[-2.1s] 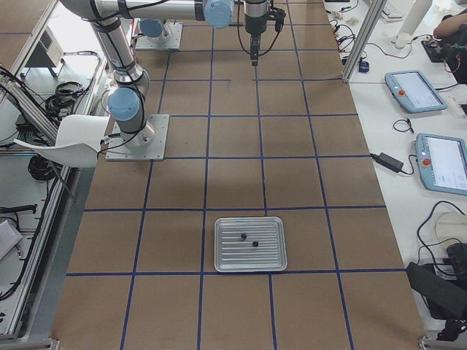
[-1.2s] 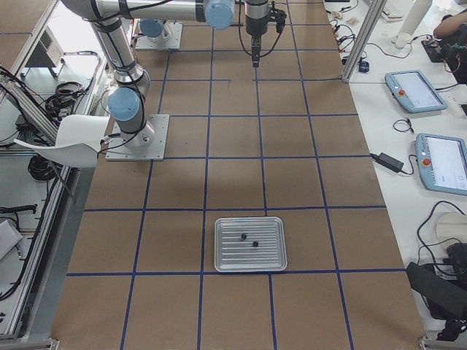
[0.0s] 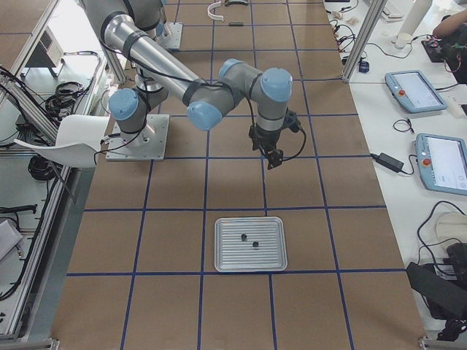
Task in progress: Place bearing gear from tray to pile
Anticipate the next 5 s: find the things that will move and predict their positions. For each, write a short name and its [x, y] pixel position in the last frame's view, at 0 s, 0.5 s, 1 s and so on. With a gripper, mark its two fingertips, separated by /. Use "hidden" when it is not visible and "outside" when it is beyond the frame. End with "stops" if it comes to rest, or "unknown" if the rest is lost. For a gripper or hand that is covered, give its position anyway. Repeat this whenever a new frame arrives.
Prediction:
small black bearing gear: [244, 236] [244, 236] [244, 236] hidden hidden hidden hidden [279, 151] [273, 119] [265, 81] [259, 80]
robot's right gripper: [256, 151]/[270, 169] [247, 207]/[266, 221] [238, 226]/[256, 239] [237, 229]/[251, 243] [239, 232]/[248, 241] [241, 233]/[245, 238] [257, 207]/[261, 212] [276, 155]/[280, 159] [278, 109]/[280, 114] [264, 79]/[265, 82] [253, 79]/[253, 82]

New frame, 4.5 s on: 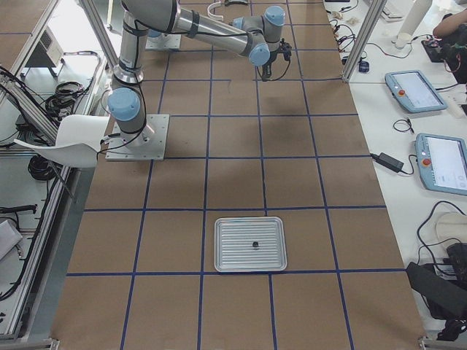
small black bearing gear: [264, 79] [259, 80] [253, 81] hidden hidden hidden hidden [252, 82] stops
small black bearing gear: [255, 244] [255, 244] [255, 244] [255, 244] [255, 244] [255, 244] [255, 244] [255, 244] [255, 244] [257, 239] [265, 215]
robot's left gripper: outside outside outside outside [252, 21]/[256, 28] [255, 55]/[260, 63] [253, 73]/[258, 83] [251, 79]/[256, 90] [249, 80]/[253, 89] [251, 80]/[253, 86] [252, 81]/[253, 85]
robot's right gripper: [264, 78]/[264, 82] [253, 79]/[253, 82] [262, 77]/[263, 87] [278, 104]/[283, 119] [273, 159]/[280, 178] [263, 213]/[274, 234] [258, 232]/[269, 253] [254, 238]/[263, 253] [254, 241]/[259, 250] [254, 241]/[257, 247] [265, 211]/[268, 217]

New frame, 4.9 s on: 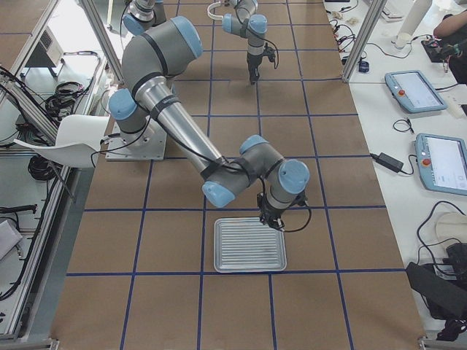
small black bearing gear: [252, 82] [256, 61] [260, 42] hidden hidden hidden hidden hidden hidden hidden hidden
small black bearing gear: [263, 222] [275, 171] [284, 121] [271, 81] [264, 71] [260, 73] [256, 75] stops
robot's left gripper: [251, 81]/[253, 85] [254, 76]/[255, 79] [259, 39]/[259, 42] [253, 14]/[253, 17] [241, 7]/[240, 9] [238, 11]/[238, 13] [244, 6]/[243, 11] outside/[258, 5] [258, 24]/[260, 31] [253, 52]/[256, 60] [254, 60]/[257, 69]
robot's right gripper: [263, 218]/[266, 223] [281, 164]/[283, 169] [285, 117]/[286, 122] [272, 75]/[272, 79] [260, 66]/[260, 69] [258, 74]/[258, 79] [269, 54]/[270, 67] [263, 35]/[267, 49] [258, 35]/[262, 49] stops

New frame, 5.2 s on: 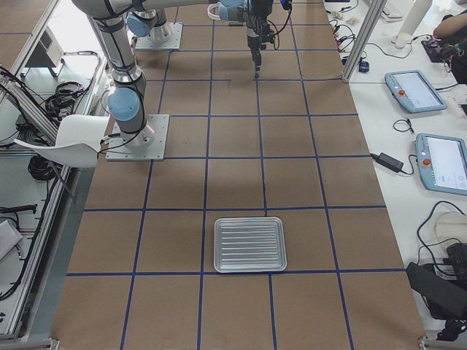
small black bearing gear: [256, 75] [256, 75] [256, 75] [256, 75] [256, 73] [260, 57] hidden hidden hidden hidden [239, 14]
robot's left gripper: [255, 62]/[258, 71] [255, 68]/[258, 76] [256, 72]/[257, 78] [255, 73]/[256, 79] [253, 75]/[254, 78] [259, 54]/[260, 57] [256, 20]/[256, 23] [240, 5]/[240, 7] [234, 5]/[234, 7] [235, 9]/[235, 11] [236, 11]/[236, 13]

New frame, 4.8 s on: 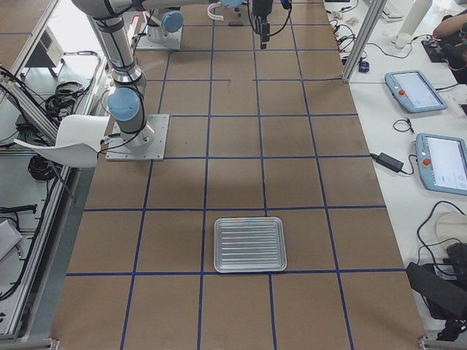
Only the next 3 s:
robot's left gripper: [235, 11]/[235, 12] [236, 11]/[236, 13] [237, 11]/[237, 13] outside/[245, 4] outside outside outside

